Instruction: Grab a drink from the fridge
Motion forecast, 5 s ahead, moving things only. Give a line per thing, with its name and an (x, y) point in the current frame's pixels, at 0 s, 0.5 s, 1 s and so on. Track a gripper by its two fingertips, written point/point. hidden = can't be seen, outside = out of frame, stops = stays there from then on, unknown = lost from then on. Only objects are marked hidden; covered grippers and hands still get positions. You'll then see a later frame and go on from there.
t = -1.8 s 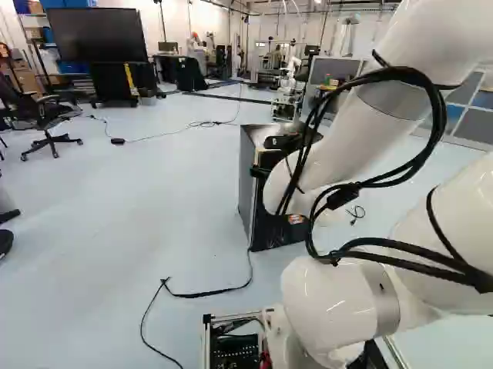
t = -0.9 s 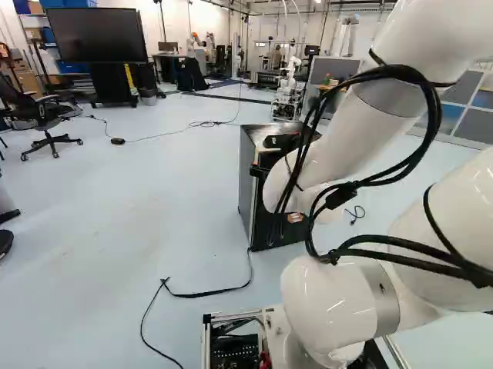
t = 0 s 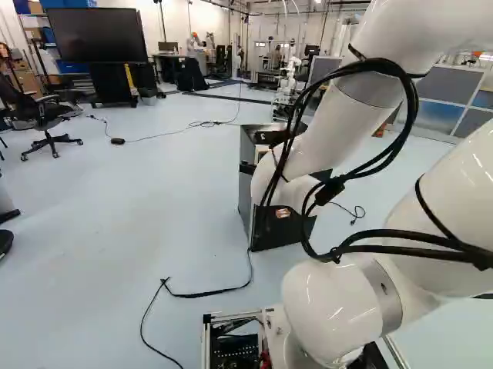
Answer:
robot's right gripper: (245, 162)/(278, 162) (242, 162)/(275, 164) (240, 166)/(273, 171) (238, 170)/(271, 175) (238, 170)/(269, 177) (238, 169)/(269, 177) (239, 168)/(268, 177) (239, 163)/(265, 175) (241, 161)/(266, 173) (245, 160)/(270, 172) (250, 159)/(274, 172)

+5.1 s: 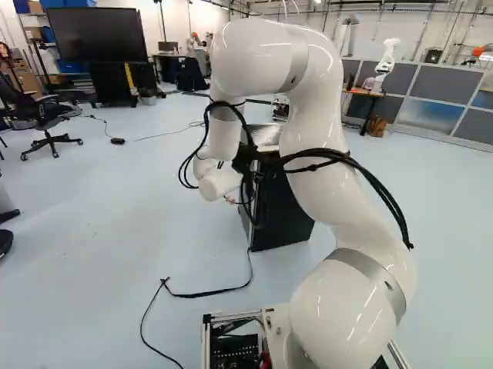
black mini fridge door: (289, 198) (289, 198) (291, 201) (292, 204) (298, 208) (304, 212) (311, 216) (319, 219) (326, 221) (334, 223) (345, 222)
black strap with cord: (196, 294) (196, 294) (196, 294) (196, 294) (198, 294) (200, 294) (201, 294) (204, 294) (206, 294) (208, 294) (211, 293)
robot's right gripper: (251, 158)/(275, 172) (255, 158)/(278, 171) (258, 157)/(281, 171) (268, 161)/(291, 176) (278, 168)/(303, 184) (290, 177)/(317, 195) (307, 186)/(337, 205) (323, 194)/(357, 215) (339, 202)/(375, 225) (358, 205)/(392, 233) (378, 207)/(407, 239)

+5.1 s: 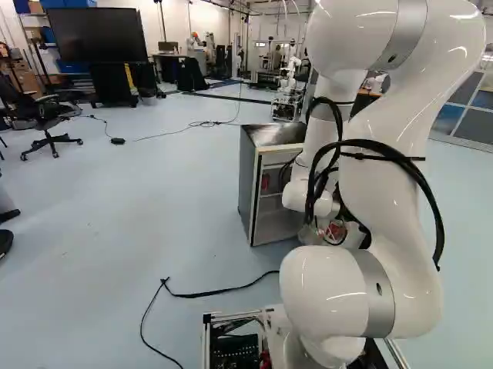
black mini fridge door: (347, 222) (353, 220) (360, 217) (364, 215) stops
black strap with cord: (211, 293) (214, 293) (216, 292) (219, 291) (222, 290) stops
robot's right gripper: (382, 208)/(411, 240) (401, 209)/(424, 243) (410, 201)/(426, 234) (417, 194)/(427, 225) (421, 187)/(428, 217) (422, 187)/(430, 217) (416, 185)/(433, 215) (400, 179)/(427, 207) (378, 173)/(411, 196) (353, 170)/(388, 187) (326, 167)/(362, 179)

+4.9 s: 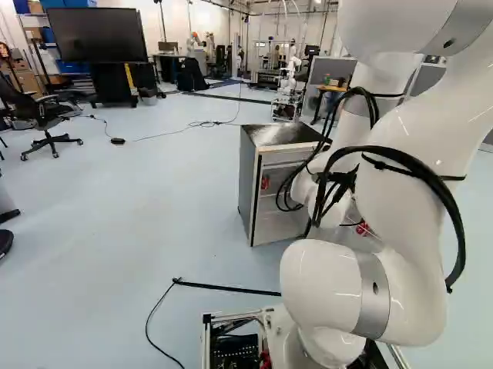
robot's right gripper: (331, 168)/(367, 181) (311, 164)/(345, 172) (298, 160)/(330, 164) (289, 163)/(317, 164) (281, 168)/(307, 166) (277, 172)/(300, 168) (280, 176)/(302, 172) (279, 181)/(300, 178) (276, 184)/(296, 180) (274, 186)/(293, 181) (271, 187)/(289, 181)

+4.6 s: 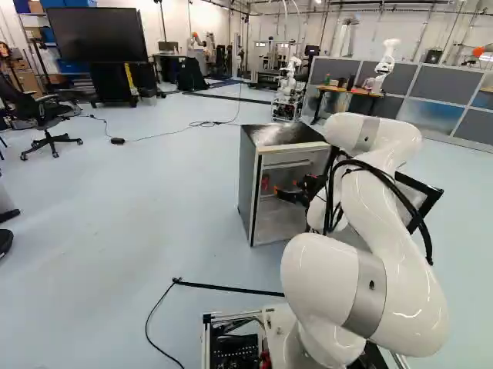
robot's right gripper: (273, 187)/(292, 182) (271, 186)/(289, 180) (269, 183)/(287, 175) (267, 181)/(284, 173) (267, 179)/(284, 172) (262, 179)/(279, 171) (261, 182)/(277, 174) (260, 181)/(276, 172) (263, 176)/(269, 173) (264, 175)/(269, 172) (264, 171)/(270, 169)

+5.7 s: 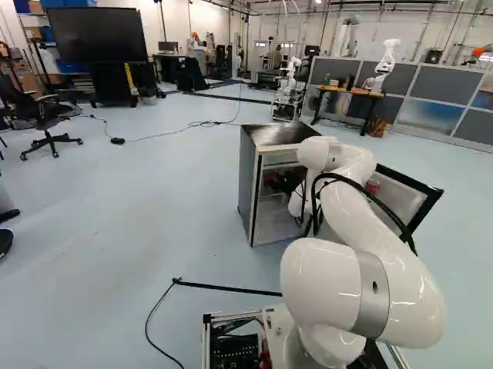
red soda can: (270, 180) (271, 184) (274, 184) (277, 186) (279, 188) (280, 191) (281, 188) (282, 183) (284, 177) (285, 170) (287, 161)
robot's right gripper: (265, 175)/(270, 173) (266, 179)/(272, 176) (269, 179)/(275, 176) (271, 178)/(278, 177) (274, 180)/(281, 179) (275, 184)/(283, 183) (275, 181)/(283, 180) (276, 175)/(285, 174) (277, 168)/(286, 167) (279, 161)/(287, 160) (280, 154)/(289, 152)

